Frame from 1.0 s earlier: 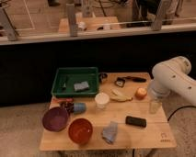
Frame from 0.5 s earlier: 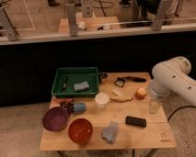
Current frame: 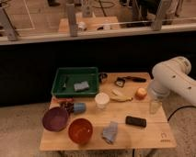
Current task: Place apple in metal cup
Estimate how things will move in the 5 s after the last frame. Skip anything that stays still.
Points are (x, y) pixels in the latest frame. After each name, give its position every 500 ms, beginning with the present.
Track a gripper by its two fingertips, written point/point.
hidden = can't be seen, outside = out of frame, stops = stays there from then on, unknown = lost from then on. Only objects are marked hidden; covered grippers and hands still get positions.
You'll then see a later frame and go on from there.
red-yellow apple: (141, 93) (141, 93) (141, 93) (141, 93) (141, 93) (141, 93) (141, 93) (141, 93) (139, 93) (136, 93) (131, 89)
robot's right gripper: (152, 113)/(146, 91) (152, 113)/(146, 91) (152, 113)/(146, 91) (151, 112)/(146, 90) (150, 103)/(146, 82) (149, 98)/(146, 79) (146, 97)/(144, 81) (146, 100)/(143, 84) (143, 99)/(141, 89) (138, 95)/(138, 94) (133, 91)/(133, 90)

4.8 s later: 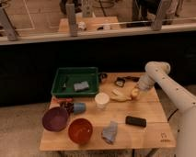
red-yellow apple: (135, 93) (126, 83) (124, 82) (122, 82) (117, 78) (111, 74) (106, 74) (104, 74) stops
robot's right gripper: (137, 94)/(136, 93) (127, 85)/(126, 83) (125, 84)/(125, 82) (123, 83)/(123, 82) (117, 80)/(117, 79) (112, 75)/(112, 74) (106, 74)/(106, 73) (104, 78)/(103, 71) (104, 81)/(102, 66) (104, 80)/(102, 65) (108, 81)/(105, 66)

